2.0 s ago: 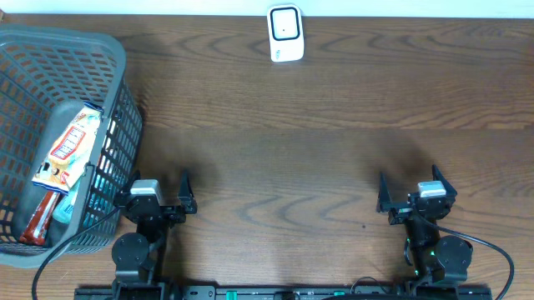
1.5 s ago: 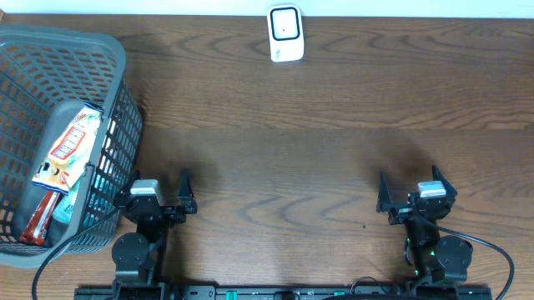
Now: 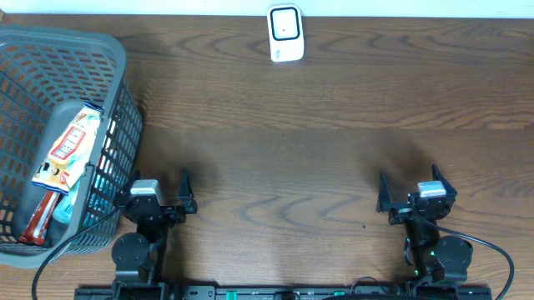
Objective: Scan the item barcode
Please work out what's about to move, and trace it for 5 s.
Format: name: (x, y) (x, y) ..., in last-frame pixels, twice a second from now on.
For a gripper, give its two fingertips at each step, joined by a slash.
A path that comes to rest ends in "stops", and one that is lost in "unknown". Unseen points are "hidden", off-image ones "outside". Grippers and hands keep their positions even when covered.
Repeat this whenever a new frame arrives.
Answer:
robot's left gripper: (140, 171)/(184, 170) (140, 171)/(184, 170) (140, 171)/(184, 170) (138, 171)/(183, 170) (151, 162)/(198, 173) (132, 138)/(185, 141) (65, 102)/(113, 70) (29, 220)/(12, 172) (67, 223)/(54, 188) (91, 233)/(79, 204) (86, 223)/(82, 215)

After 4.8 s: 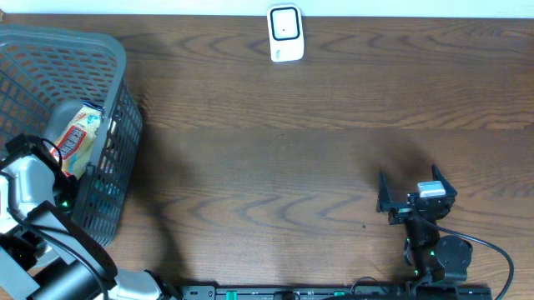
blue mouthwash bottle: hidden hidden hidden (201, 91) (237, 122) (273, 152) (287, 164) stops
yellow and white snack bag: (72, 148) hidden hidden (78, 148) (78, 148) (78, 148) (78, 148) (78, 148) (80, 148) stops
robot's left gripper: (89, 225)/(83, 212) (71, 209)/(70, 199) (7, 102)/(2, 90) (229, 102)/(238, 97) (288, 157)/(298, 156) (275, 158)/(298, 156) (266, 157)/(301, 156) (135, 52)/(196, 37) (6, 194)/(18, 142) (77, 225)/(83, 191) (94, 226)/(96, 193)

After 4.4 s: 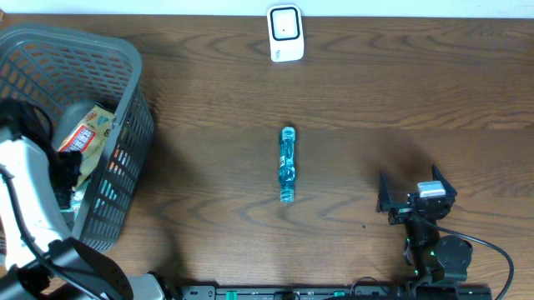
light teal wipes pack: (73, 202) hidden hidden hidden hidden hidden hidden (57, 137) (104, 107) (181, 128) (257, 149)
robot's left gripper: (66, 222)/(73, 182) (93, 227)/(96, 194) (89, 220)/(90, 187) (88, 226)/(90, 192) (78, 235)/(76, 194) (90, 233)/(85, 199) (86, 210)/(85, 208) (25, 150)/(25, 147) (123, 99)/(124, 98) (285, 124)/(287, 124) (322, 160)/(328, 162)

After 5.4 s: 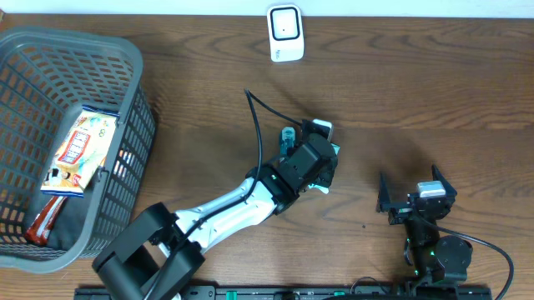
yellow and white snack bag: (81, 151) hidden hidden (81, 151) (81, 151) (81, 151) (78, 152) (28, 125) (34, 75) (154, 75) (262, 85)
robot's left gripper: (318, 152)/(335, 156) (265, 93)/(301, 101) (53, 110)/(93, 68) (44, 152)/(41, 101) (87, 154)/(75, 115) (91, 157)/(74, 124) (81, 146)/(81, 145) (14, 129)/(14, 128) outside (162, 59)/(163, 58) (271, 73)/(273, 73)

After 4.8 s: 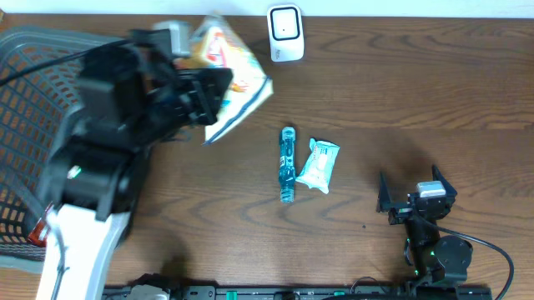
yellow and white snack bag: (224, 79) (320, 94) (364, 150) (358, 158) (354, 165) stops
small orange tissue pack: hidden (108, 163) (108, 163) (108, 163) (108, 163) hidden hidden hidden (108, 163) (108, 163) (117, 156)
robot's left gripper: (233, 72)/(235, 72) (326, 96)/(328, 96) (374, 148)/(375, 149) (358, 153)/(376, 167) (316, 104)/(346, 120) (134, 39)/(199, 34) (6, 161)/(39, 111) (58, 175)/(80, 135) (89, 185)/(108, 152) (96, 183)/(113, 151) (106, 171)/(109, 166)

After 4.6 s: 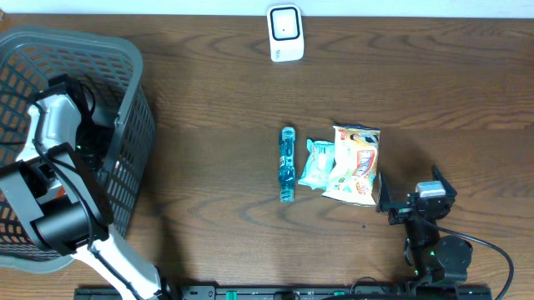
small orange tissue pack: (108, 163) (120, 154) (132, 146) (143, 137) (183, 149) (223, 160) (263, 171) stops
robot's left gripper: (99, 179)/(112, 154) (107, 170)/(108, 167) (71, 148)/(73, 144) (130, 123)/(133, 119) (238, 144)/(242, 143) (253, 161)/(257, 161) (242, 153)/(280, 148) (160, 74)/(210, 62) outside/(23, 126) (38, 225)/(30, 185) (62, 226)/(47, 190)

